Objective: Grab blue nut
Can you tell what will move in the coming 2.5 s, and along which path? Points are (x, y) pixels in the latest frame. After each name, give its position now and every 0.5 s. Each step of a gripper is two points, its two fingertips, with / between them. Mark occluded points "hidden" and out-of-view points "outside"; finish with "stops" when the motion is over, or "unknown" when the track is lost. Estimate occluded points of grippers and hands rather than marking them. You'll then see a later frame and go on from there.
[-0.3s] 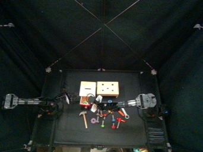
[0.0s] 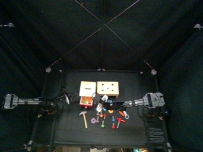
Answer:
right gripper: (95, 107)/(100, 97) (100, 107)/(106, 98) (105, 106)/(111, 99) (106, 104)/(112, 97) (106, 104)/(112, 98) (107, 104)/(112, 99)

